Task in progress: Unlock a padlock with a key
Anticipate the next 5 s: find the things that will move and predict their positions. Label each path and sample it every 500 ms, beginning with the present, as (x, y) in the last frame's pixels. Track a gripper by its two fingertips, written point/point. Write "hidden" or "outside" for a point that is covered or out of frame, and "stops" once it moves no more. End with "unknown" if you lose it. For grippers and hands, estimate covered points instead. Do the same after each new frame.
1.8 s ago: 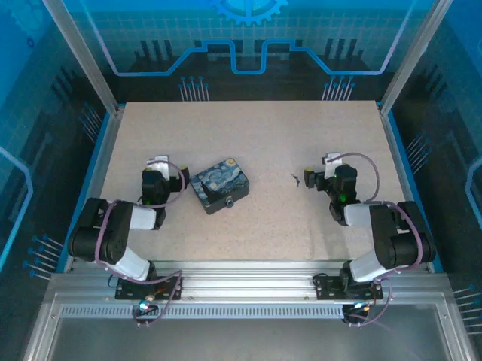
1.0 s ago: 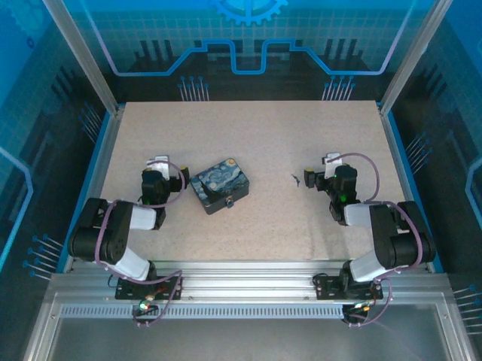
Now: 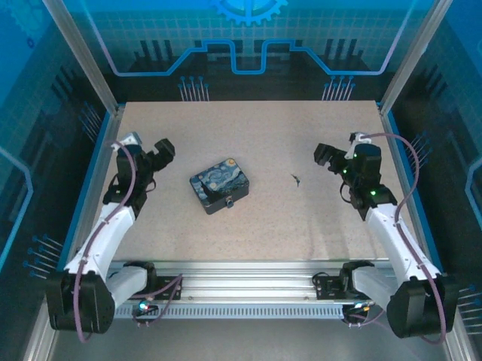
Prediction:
blue painted tin box: (219, 186) (219, 186) (223, 185) (242, 180) stops
small metal padlock: (230, 202) (230, 202) (232, 202) (246, 199) stops
robot's left gripper: (139, 155)/(163, 142) (175, 197)/(195, 185) (193, 188)/(211, 177) (213, 175)/(232, 167) (213, 178)/(232, 171) (217, 173)/(236, 166) (210, 174)/(230, 167) (208, 190)/(228, 184) (215, 197)/(234, 193) (215, 201)/(234, 195) (214, 203)/(234, 197)
robot's right gripper: (322, 143)/(345, 152) (289, 169)/(310, 175) (274, 184)/(295, 187) (267, 183)/(287, 186) (253, 175)/(269, 178) (252, 181)/(269, 183) (273, 174)/(290, 177) (290, 172)/(303, 177) (292, 176)/(302, 179) (294, 177)/(300, 178) (296, 175)/(296, 175)

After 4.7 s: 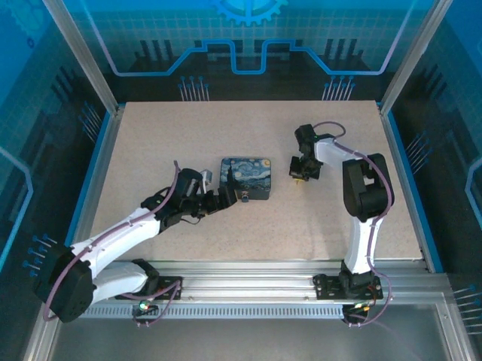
small metal keys: (296, 180) (287, 176) (277, 173) (268, 169) (255, 176) stops
robot's left gripper: (215, 202)/(234, 196) (214, 202)/(234, 197) (217, 186)/(235, 181) (226, 170)/(237, 166) (245, 166)/(250, 166) (256, 172)/(258, 172) (254, 171)/(255, 172) (254, 172)/(254, 172) (253, 173)/(254, 174) (253, 175)/(255, 175) (256, 176)/(258, 176)
robot's right gripper: (296, 176)/(297, 176) (295, 172)/(295, 172) (288, 151)/(288, 151) (271, 166)/(271, 166) (258, 174)/(258, 173) stops

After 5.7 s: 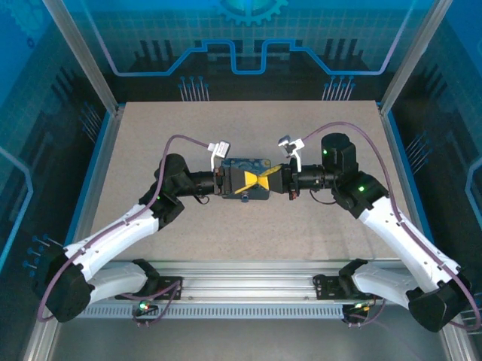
robot's left gripper: (256, 175)/(257, 175) (255, 176)/(256, 176) (255, 178)/(256, 177) (255, 178)/(256, 177) (255, 177)/(256, 177) (256, 175)/(257, 175) (259, 178)/(259, 178) (258, 178)/(258, 178) (257, 178)/(257, 178) (256, 182)/(256, 182) (252, 184)/(252, 184)

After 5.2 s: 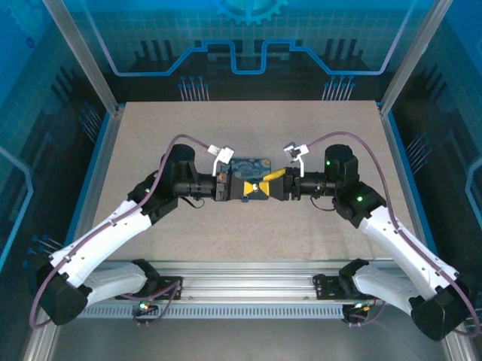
small metal keys: (255, 187) (253, 188) (253, 188) (255, 186) (259, 176) (255, 165) (251, 162) (248, 162) (250, 162) (261, 164) (259, 174)
robot's left gripper: (252, 184)/(252, 184) (252, 185)/(252, 185) (247, 180)/(250, 182) (242, 173)/(246, 174) (242, 173)/(249, 170) (234, 162)/(242, 153) (244, 157)/(250, 148) (247, 155)/(250, 149) (248, 153)/(248, 153) (243, 154)/(243, 154) (236, 159)/(236, 159)
robot's right gripper: (260, 182)/(263, 178) (254, 185)/(254, 183) (256, 185)/(256, 185) (259, 181)/(259, 180) (263, 171)/(263, 170) (264, 155)/(264, 155) (252, 159)/(252, 158) (251, 160)/(251, 160) (250, 163)/(250, 163) (263, 162)/(274, 153) (263, 170)/(271, 168)

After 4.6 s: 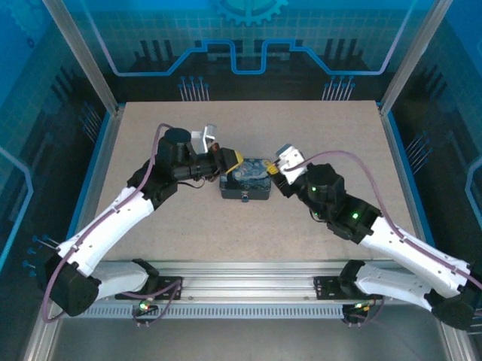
small metal keys: (266, 165) (257, 177) (244, 172) (243, 171) (242, 170) (254, 169) (266, 169) (282, 176) (287, 180) (285, 177) hidden
robot's left gripper: (240, 155)/(240, 155) (238, 162)/(238, 162) (244, 162)/(244, 162) (241, 159)/(241, 159) (241, 159)/(241, 159) (240, 158)/(240, 158) (225, 162)/(238, 161) (221, 200)/(240, 199) (224, 195)/(244, 197) (223, 184)/(243, 185) (232, 191)/(252, 195)
robot's right gripper: (270, 161)/(283, 152) (259, 174)/(266, 173) (247, 171)/(250, 171) (243, 172)/(245, 172) (245, 171)/(246, 171) (246, 170)/(246, 169) (262, 168)/(263, 168) (287, 177)/(287, 178) (287, 179)/(288, 179) (285, 174)/(285, 174) (279, 154)/(279, 154)

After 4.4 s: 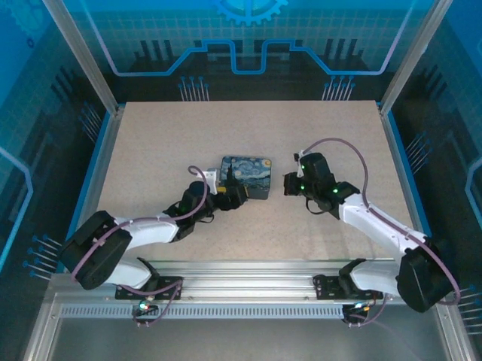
robot's left gripper: (223, 185)/(244, 187) (229, 189)/(248, 192) (233, 194)/(254, 199) (243, 193)/(262, 199) (247, 194)/(261, 199) (247, 196)/(256, 199) (247, 197)/(254, 199) (244, 196)/(248, 197) (244, 195)/(251, 195) (246, 195)/(252, 195) (243, 194)/(246, 194)
robot's right gripper: (285, 176)/(286, 176) (280, 156)/(280, 156) (276, 157)/(277, 157) (273, 159)/(273, 159) (270, 159)/(271, 159) (268, 160)/(268, 160) (266, 161)/(267, 161) (266, 162)/(266, 162) stops

